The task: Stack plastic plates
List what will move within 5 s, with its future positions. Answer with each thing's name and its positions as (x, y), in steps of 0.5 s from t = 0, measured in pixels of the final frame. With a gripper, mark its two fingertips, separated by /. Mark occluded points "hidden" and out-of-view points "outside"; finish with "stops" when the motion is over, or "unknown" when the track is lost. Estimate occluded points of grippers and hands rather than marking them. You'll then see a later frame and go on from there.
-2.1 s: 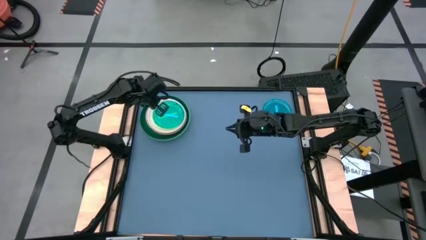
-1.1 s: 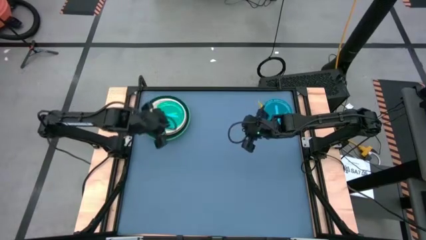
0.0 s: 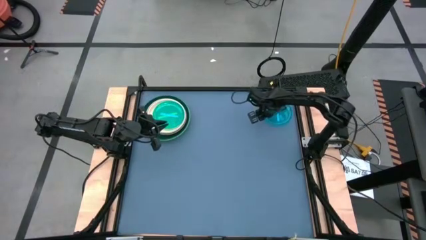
translucent blue plastic plate: (277, 112) (277, 112) (241, 116) (205, 119) (175, 122) (173, 121) (174, 117) (174, 114) (170, 115) stops
robot's left gripper: (167, 122)/(168, 124) (167, 122)/(168, 124) (167, 122)/(168, 124) (167, 122)/(168, 124) (167, 120)/(168, 122) (163, 120)/(164, 122) (163, 120)/(164, 122) (162, 121)/(163, 123) (162, 122)/(163, 124) (158, 129)/(158, 131) (160, 130)/(160, 132)
robot's right gripper: (261, 117)/(265, 115) (262, 118)/(266, 116) (257, 110)/(257, 110) (202, 120)/(202, 120) (179, 128)/(178, 128) (175, 128)/(174, 125) (175, 120)/(175, 116) (199, 112)/(200, 108) (190, 111)/(191, 109) (200, 134)/(200, 133) (233, 129)/(233, 128)

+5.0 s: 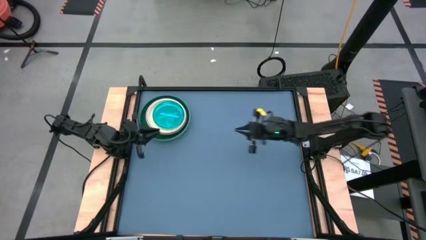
robot's left gripper: (160, 130)/(160, 132) (160, 129)/(160, 131) (162, 131)/(162, 133) (167, 136)/(168, 138) stops
robot's right gripper: (233, 129)/(233, 128) (263, 128)/(263, 127) (270, 126)/(270, 125) stops

